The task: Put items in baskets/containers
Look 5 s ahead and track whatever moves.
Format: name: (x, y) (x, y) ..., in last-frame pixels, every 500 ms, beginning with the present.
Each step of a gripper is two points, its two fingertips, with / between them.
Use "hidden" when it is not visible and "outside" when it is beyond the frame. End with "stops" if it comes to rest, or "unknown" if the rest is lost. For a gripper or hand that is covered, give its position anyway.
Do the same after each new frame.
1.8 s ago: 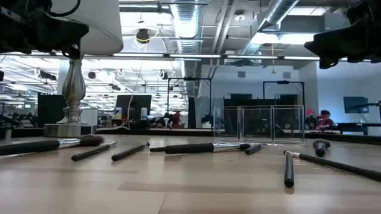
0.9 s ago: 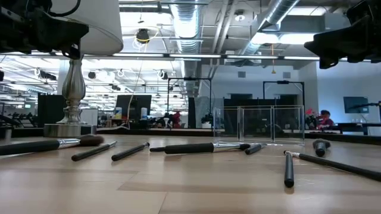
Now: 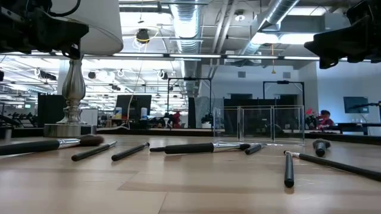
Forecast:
robot's left gripper: (87, 31)/(87, 31) (87, 32)/(87, 31) (87, 32)/(87, 31) (87, 32)/(87, 31) (88, 31)/(87, 31) (88, 30)/(87, 29) (95, 28)/(94, 27) (123, 36)/(124, 31) (135, 59)/(136, 54) (128, 68)/(129, 63) (129, 77)/(130, 73)
robot's right gripper: (313, 40)/(305, 45) (313, 40)/(305, 45) (313, 40)/(305, 45) (313, 40)/(305, 45) (313, 40)/(305, 45) (313, 40)/(305, 45) (313, 40)/(305, 45) (313, 40)/(305, 45) (313, 40)/(305, 45) (313, 27)/(305, 37) (313, 24)/(305, 34)

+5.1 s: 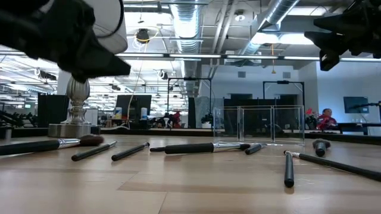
round blush brush: (321, 147) (321, 147) (321, 147) (321, 147) (319, 147) (324, 147) (314, 128) (304, 109) (294, 90) (292, 100) (291, 110)
robot's left gripper: (130, 70)/(130, 66) (125, 67)/(125, 62) (130, 83)/(131, 81) (130, 83)/(130, 81) (131, 84)/(132, 81) (131, 84)/(132, 81) (132, 83)/(133, 80) (138, 88)/(139, 85) stops
robot's right gripper: (313, 24)/(305, 35) (313, 24)/(303, 36) (302, 23)/(292, 37) (309, 84)/(294, 91) (325, 151)/(310, 149) (319, 161)/(313, 159) (310, 111)/(306, 111) (294, 65)/(292, 64) (293, 95)/(290, 94) (289, 110)/(282, 107) (283, 102)/(277, 98)

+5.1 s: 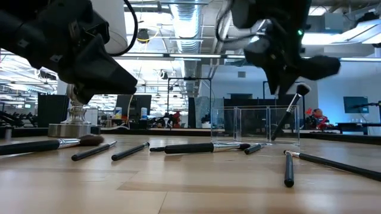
large fan brush: (50, 145) (50, 145) (50, 145) (53, 144) (58, 143) (69, 142) (100, 142) (100, 142) (98, 141) stops
thin flat-tipped brush: (94, 151) (94, 151) (94, 151) (95, 151) (97, 151) (97, 151) (90, 150) (87, 150) (80, 151) stops
thin round-tipped brush: (131, 152) (131, 152) (131, 152) (131, 152) (131, 152) (131, 152) (130, 152) (129, 151) (121, 151) stops
robot's left gripper: (136, 91)/(137, 85) (130, 94)/(132, 90) (73, 125)/(74, 124) (67, 137)/(71, 136) (79, 143)/(84, 143) (91, 135)/(93, 135) (114, 109)/(114, 109) (121, 136)/(125, 137) (122, 120)/(126, 120) (108, 132)/(112, 131) (107, 149)/(110, 150)
robot's right gripper: (277, 96)/(271, 93) (250, 72)/(245, 69) (238, 70)/(235, 67) (231, 72)/(229, 70) (227, 73)/(225, 71) (221, 69)/(219, 67) outside/(241, 1) (223, 14)/(223, 18) (211, 16)/(212, 21) stops

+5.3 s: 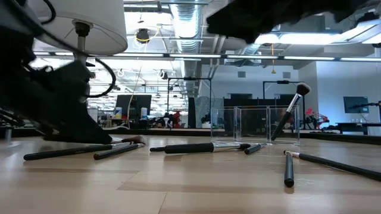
large fan brush: (95, 140) (108, 95) (113, 76) (115, 76) (117, 77) (119, 78) (122, 81) (141, 82) (211, 60) (233, 91) (234, 105)
robot's left gripper: (108, 140)/(109, 140) (125, 78)/(125, 77) (126, 75)/(127, 75) (127, 75)/(127, 75) (129, 76)/(130, 76) (132, 78)/(133, 79) (134, 80)/(135, 81) (133, 65)/(136, 65) (135, 52)/(136, 47) (133, 87)/(133, 83) (123, 121)/(122, 117)
robot's right gripper: (205, 25)/(205, 33) (157, 58)/(160, 73) (148, 67)/(154, 82) (137, 67)/(145, 82) (138, 69)/(144, 82) (140, 72)/(143, 79) (140, 72)/(141, 74) (158, 80)/(158, 81) (229, 37)/(229, 37) (233, 80)/(233, 80) (229, 85)/(232, 85)

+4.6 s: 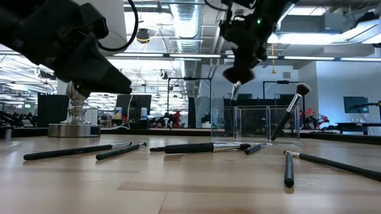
large fan brush: (234, 100) (234, 106) (232, 108) stops
thin flat-tipped brush: (78, 151) (78, 151) (86, 148) (94, 145) (94, 145) (93, 137) (101, 98) (106, 75) (107, 77) (137, 85) (195, 83)
thin round-tipped brush: (121, 151) (119, 151) (128, 151) (138, 152) stops
robot's left gripper: (131, 92)/(130, 87) (122, 128)/(121, 126) (119, 148)/(119, 148) (120, 152)/(120, 153) (116, 158)/(117, 161) (121, 143)/(121, 143) (137, 63)/(137, 63) (136, 73)/(136, 73) (136, 73)/(136, 73) (136, 73)/(136, 73) (137, 68)/(137, 66)
robot's right gripper: (232, 83)/(232, 83) (228, 79)/(231, 80) (212, 35)/(216, 40) (207, 18)/(211, 25) (207, 18)/(210, 25) (183, 8)/(185, 18) (134, 60)/(140, 71) (138, 67)/(143, 77) (137, 66)/(140, 73) (139, 71)/(140, 72) (181, 37)/(181, 37)

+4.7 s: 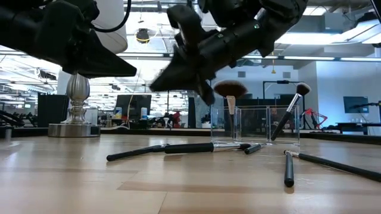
thin flat-tipped brush: (157, 89) (221, 79) (269, 79) (258, 107) (255, 114) stops
thin round-tipped brush: (138, 152) (138, 152) (138, 152) (138, 152) (138, 152) (137, 152) (135, 151) (133, 149) (129, 147) (129, 141) (131, 112)
robot's left gripper: (136, 73)/(136, 72) (136, 68)/(137, 67) (138, 70)/(139, 69) (140, 72)/(140, 69) (143, 76)/(144, 71) (162, 116)/(164, 114) (165, 149)/(169, 150) (151, 160)/(153, 163) (143, 164)/(143, 165) (148, 147)/(148, 147) (158, 112)/(158, 111)
robot's right gripper: (153, 89)/(153, 89) (231, 22)/(231, 23) (268, 63)/(268, 63) (258, 98)/(259, 98) (246, 65)/(248, 67) (235, 28)/(234, 35) (233, 33)/(232, 39) (234, 33)/(233, 38) outside/(201, 5) (194, 69)/(192, 71) (180, 95)/(179, 97)

